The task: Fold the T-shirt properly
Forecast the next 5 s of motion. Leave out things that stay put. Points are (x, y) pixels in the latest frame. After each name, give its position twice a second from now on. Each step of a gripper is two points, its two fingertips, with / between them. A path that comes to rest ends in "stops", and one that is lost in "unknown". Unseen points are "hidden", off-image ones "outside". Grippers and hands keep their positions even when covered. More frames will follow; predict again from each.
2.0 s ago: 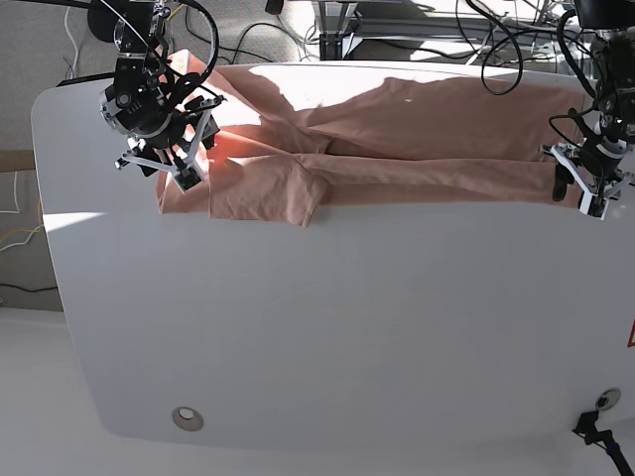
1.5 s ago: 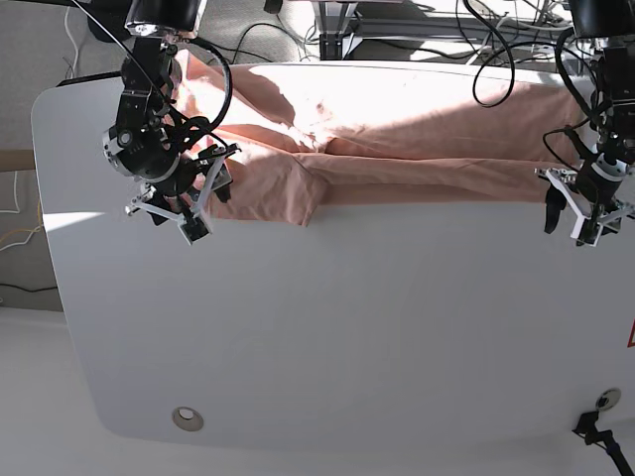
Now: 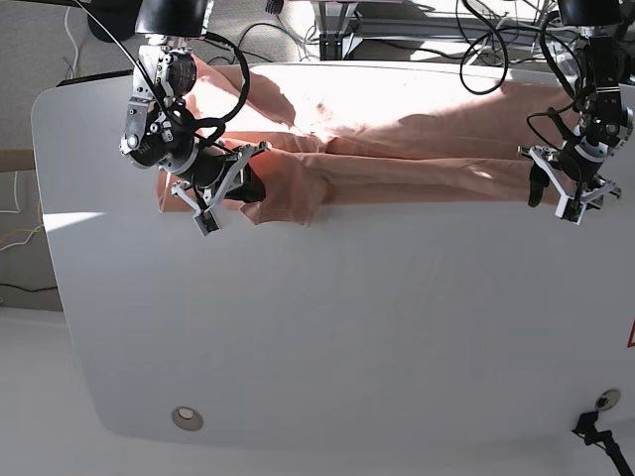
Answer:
pink T-shirt with yellow emoji print: (362, 144) (362, 139) (362, 135) (361, 131) (362, 131) (362, 131) (357, 141) (349, 184) (339, 206) (334, 204) (334, 204)
robot's left gripper: (561, 221)/(535, 211) (561, 220)/(535, 210) (561, 213)/(535, 204) (563, 221)/(537, 212) (571, 233)/(543, 225) (518, 156)/(518, 156) (503, 153)/(503, 153) (493, 185)/(493, 185) (497, 217)/(497, 217) (551, 233)/(523, 228) (582, 187)/(551, 188)
robot's right gripper: (257, 197)/(255, 197) (256, 145)/(255, 146) (253, 104)/(252, 105) (261, 137)/(235, 157) (280, 142)/(253, 156) (265, 136)/(264, 136) (243, 148)/(243, 148) (230, 199)/(229, 199) (226, 229)/(225, 230) (221, 233)/(221, 234) (230, 218)/(230, 218)

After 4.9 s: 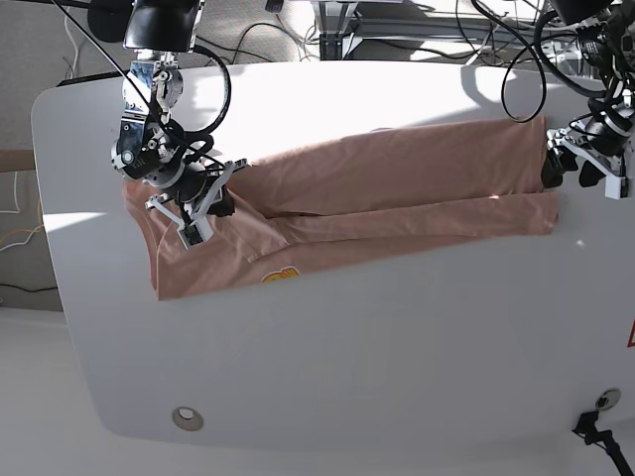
pink T-shirt with yellow emoji print: (334, 204) (334, 204) (332, 204) (317, 207) (281, 211) (277, 211) (277, 211) (277, 211) (277, 211) (277, 211) (283, 208)
robot's left gripper: (585, 189)/(553, 191) (541, 185)/(511, 183) (513, 188)/(510, 188) (439, 202)/(438, 201) (357, 219)/(356, 218) (345, 228)/(343, 227) (288, 236)/(266, 207) (379, 221)/(376, 218) (390, 198)/(388, 195) (404, 182)/(402, 180) (404, 182)/(402, 180)
robot's right gripper: (229, 217)/(228, 218) (231, 218)/(230, 218) (231, 214)/(230, 214) (231, 214)/(231, 214) (237, 213)/(236, 214) (239, 213)/(238, 214) (246, 213)/(245, 214) (237, 259)/(236, 259) (158, 280)/(123, 275) (152, 250)/(123, 242) (189, 253)/(161, 245)

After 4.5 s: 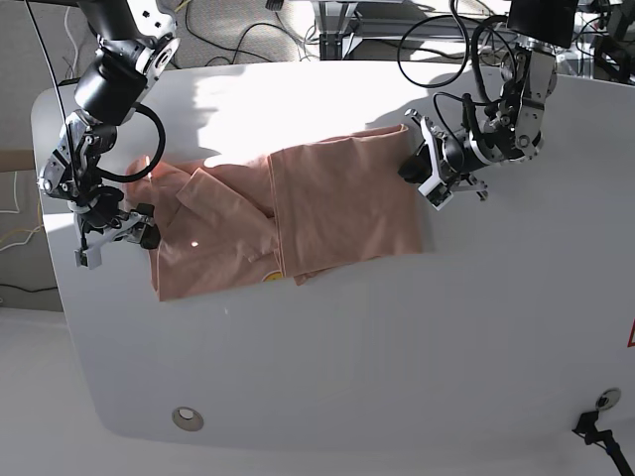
pink T-shirt with yellow emoji print: (277, 211) (282, 208) (288, 206) (300, 203) (331, 200) (344, 198) (349, 194) (348, 184) (349, 181) (352, 179) (356, 176)
robot's left gripper: (405, 183)/(402, 180) (404, 182)/(402, 180) (404, 183)/(402, 180) (404, 183)/(402, 180) (405, 183)/(402, 180) (404, 183)/(402, 181) (435, 204)/(432, 202) (471, 244)/(467, 242) (403, 217)/(399, 213) (414, 215)/(410, 212) (405, 252)/(401, 248)
robot's right gripper: (152, 250)/(122, 242) (183, 253)/(155, 244) (200, 241)/(197, 241) (236, 237)/(232, 237) (303, 243)/(299, 244) (354, 223)/(351, 224) (401, 216)/(371, 237) (289, 243)/(257, 257) (340, 255)/(310, 265) (329, 251)/(328, 251) (305, 213)/(304, 213)

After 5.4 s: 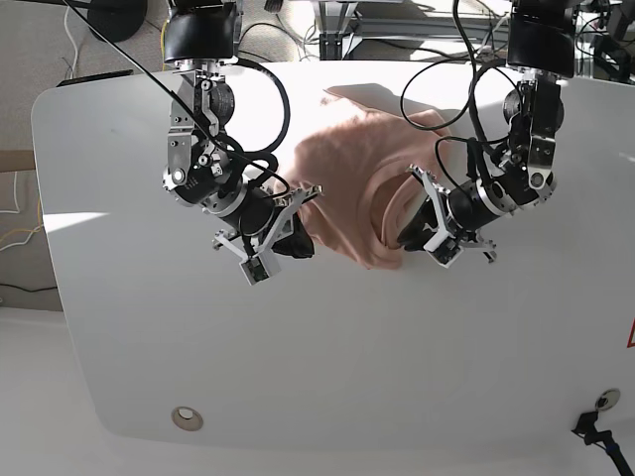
pink T-shirt with yellow emoji print: (357, 176) (344, 185) (342, 188) (343, 188) (341, 192) stops
robot's left gripper: (407, 247)/(403, 243) (398, 200)/(395, 197) (385, 250)/(382, 246) (384, 200)/(380, 196) (366, 205)/(363, 201) (385, 203)/(382, 199) (426, 206)/(422, 203) (504, 207)/(498, 206) (506, 81)/(501, 81) outside (460, 9)/(456, 9)
robot's right gripper: (308, 260)/(307, 260) (313, 226)/(312, 226) (295, 196)/(295, 197) (284, 250)/(284, 251) (280, 212)/(279, 212) (268, 214)/(268, 214) (268, 229)/(267, 229) (198, 188)/(197, 188) (195, 74)/(194, 74) outside outside

